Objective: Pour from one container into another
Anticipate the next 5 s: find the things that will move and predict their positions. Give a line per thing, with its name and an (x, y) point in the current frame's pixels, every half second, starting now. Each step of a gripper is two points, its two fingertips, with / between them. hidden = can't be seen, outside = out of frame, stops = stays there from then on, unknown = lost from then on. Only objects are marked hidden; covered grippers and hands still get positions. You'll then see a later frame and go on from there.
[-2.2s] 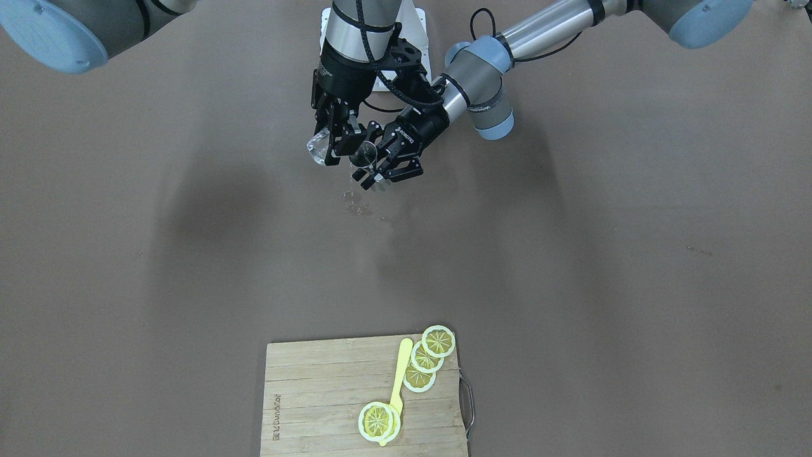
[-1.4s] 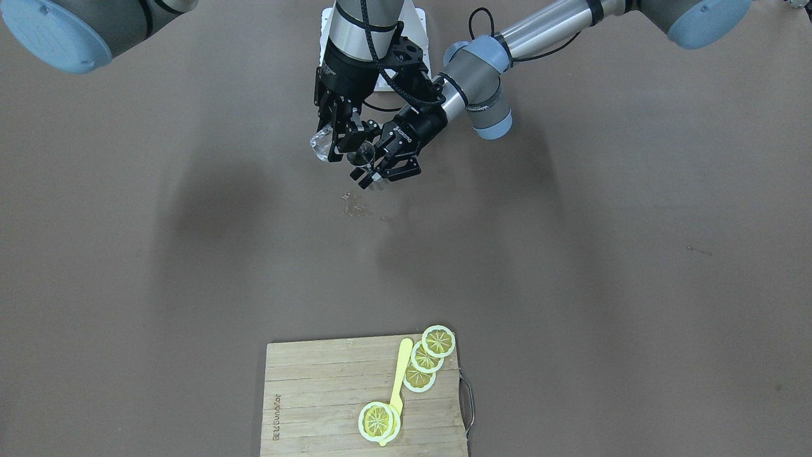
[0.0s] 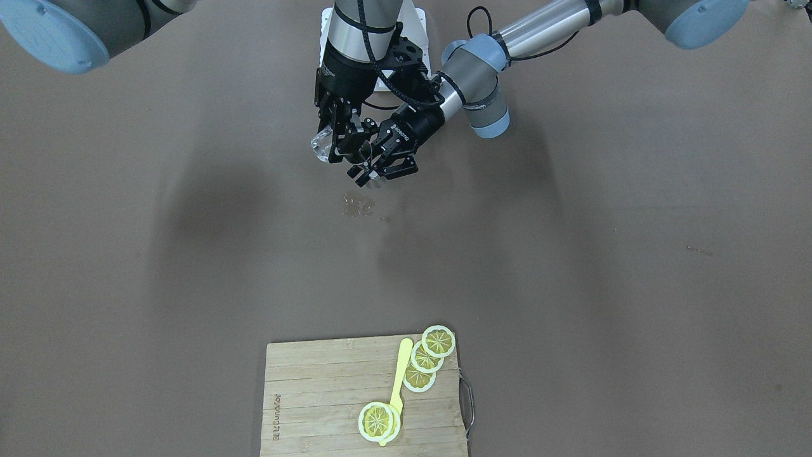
small clear glass cup: (331, 143) (317, 159) (303, 175) (289, 190) (271, 202) (252, 213) (226, 224) (189, 233) (164, 237) (143, 237) (131, 246)
steel double-cone jigger: (364, 163) (367, 163) (369, 164) (372, 165) (413, 181) (457, 198) (492, 206) (515, 200) (543, 191) (572, 182) (589, 154)
robot's left gripper: (357, 185)/(350, 178) (357, 185)/(351, 178) (359, 187)/(352, 180) (364, 190)/(357, 183) (404, 207)/(395, 200) (465, 235)/(456, 228) (504, 238)/(494, 232) (513, 233)/(503, 227) (522, 225)/(511, 219) (568, 213)/(556, 208) (586, 175)/(574, 172)
robot's right gripper: (322, 146)/(332, 167) (312, 159)/(319, 182) (298, 174)/(304, 197) (288, 188)/(292, 212) (274, 202)/(276, 226) (250, 215)/(250, 240) (230, 226)/(223, 251) (205, 236)/(191, 259) (181, 235)/(161, 258) (167, 240)/(144, 261) (159, 247)/(138, 268)

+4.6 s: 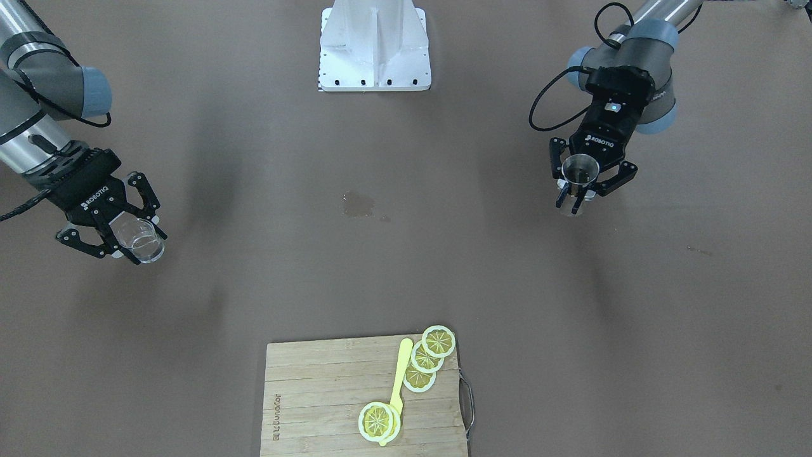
small clear glass cup: (138, 237) (129, 249) (128, 251) (128, 252) (129, 252) (131, 252) (132, 252) stops
steel double-cone jigger: (579, 180) (592, 146) (611, 140) (630, 138) (641, 140) (637, 146) (633, 153) (630, 157) stops
robot's left gripper: (578, 205)/(565, 200) (590, 171)/(577, 169) (617, 161)/(605, 159) (641, 159)/(630, 159) (652, 166)/(641, 167) (642, 173)/(632, 174) (640, 177)/(630, 178) (639, 178)/(630, 179) (638, 180)/(628, 181) (627, 179)/(617, 180) (628, 180)/(618, 181)
robot's right gripper: (165, 242)/(142, 263) (156, 249)/(135, 270) (150, 256)/(130, 276) (149, 256)/(130, 276) (156, 248)/(139, 269) (158, 247)/(142, 267) (157, 248)/(140, 269) (156, 249)/(140, 270) (156, 250)/(139, 271) (159, 238)/(127, 276) (156, 234)/(122, 273)

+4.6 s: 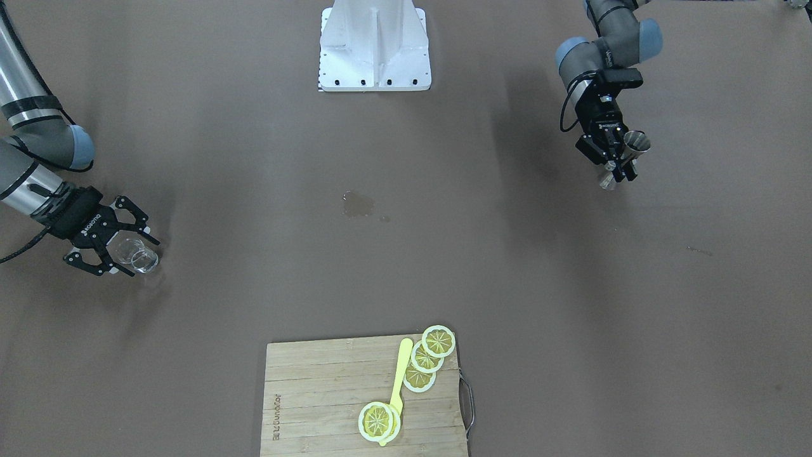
steel double-cone jigger: (624, 160) (631, 162) (638, 164) (639, 166) (639, 167) (639, 168) (641, 168) (642, 169) (642, 169) (638, 170) (634, 170)
robot's left gripper: (627, 180)/(617, 181) (630, 181)/(620, 182) (646, 183)/(637, 184) (651, 185)/(641, 186) (648, 185)/(638, 187) (650, 187)/(639, 188) (653, 187)/(643, 189) (653, 188)/(643, 189) (652, 188)/(642, 189) (647, 188)/(637, 190) (642, 188)/(633, 189)
robot's right gripper: (159, 238)/(128, 275) (154, 230)/(120, 270) (129, 225)/(87, 266) (73, 249)/(18, 287) outside outside outside outside outside stops

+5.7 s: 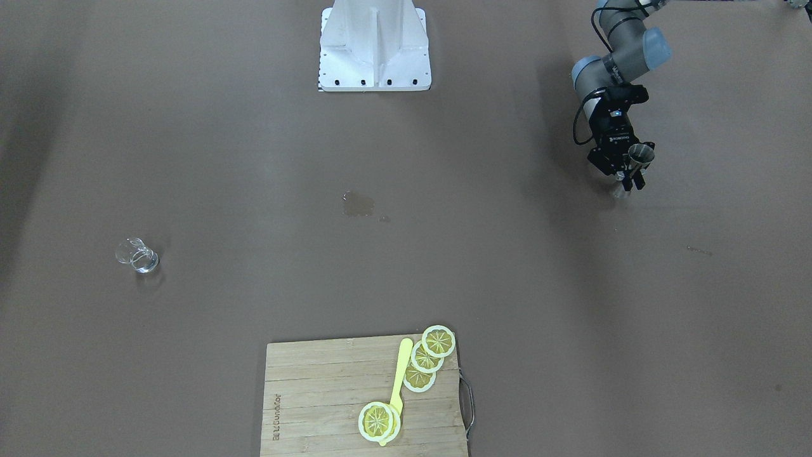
robot's left gripper: (641, 188)/(629, 189) (645, 186)/(623, 188) (653, 180)/(611, 185) (652, 178)/(608, 183) (650, 176)/(606, 179) (650, 173)/(607, 173) (657, 170)/(614, 171) (664, 166)/(620, 166) (671, 153)/(626, 152) (664, 139)/(618, 136) (653, 130)/(605, 129)

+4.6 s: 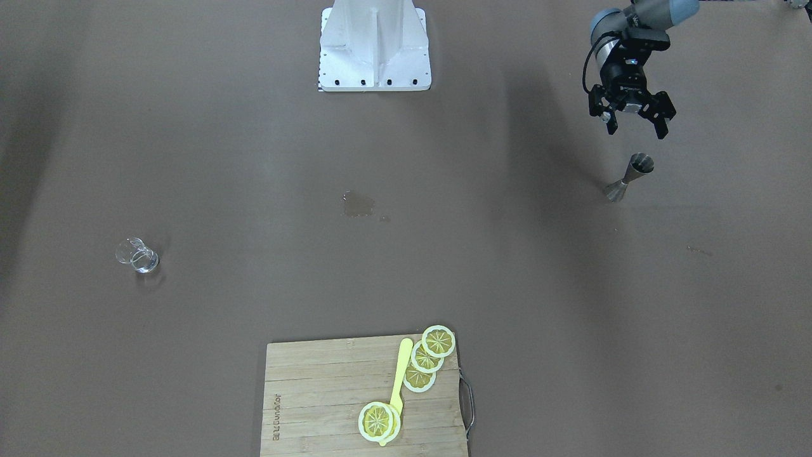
robot's left gripper: (663, 137)/(616, 133) (646, 130)/(598, 129) (615, 129)/(565, 132) (603, 129)/(552, 134) (604, 133)/(549, 136) (640, 166)/(575, 167) (733, 248)/(657, 238) outside/(736, 296) outside outside outside

